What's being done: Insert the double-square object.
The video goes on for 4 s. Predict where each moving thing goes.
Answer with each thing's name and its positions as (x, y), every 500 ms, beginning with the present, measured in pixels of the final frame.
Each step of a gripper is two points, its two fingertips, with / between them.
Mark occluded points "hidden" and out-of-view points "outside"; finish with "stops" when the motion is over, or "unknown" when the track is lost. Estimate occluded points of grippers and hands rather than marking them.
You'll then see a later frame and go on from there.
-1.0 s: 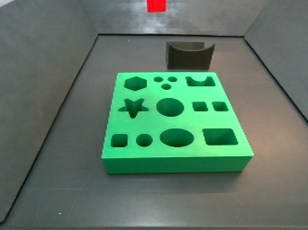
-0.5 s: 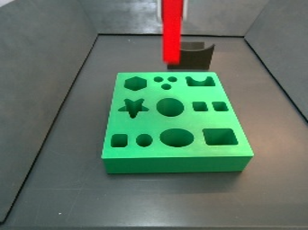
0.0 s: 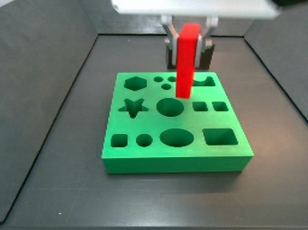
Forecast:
red double-square peg: (187, 60) (204, 77) (213, 84) (220, 85) (219, 85) (218, 84) (220, 82) (218, 82) (211, 92)
gripper: (198, 63)/(174, 61) (210, 81)/(188, 76) (220, 88)/(200, 81) (218, 89)/(203, 80) (213, 89)/(204, 79) (207, 89)/(203, 76) (210, 88)/(206, 75) (210, 87)/(205, 75) (201, 97)/(196, 85)

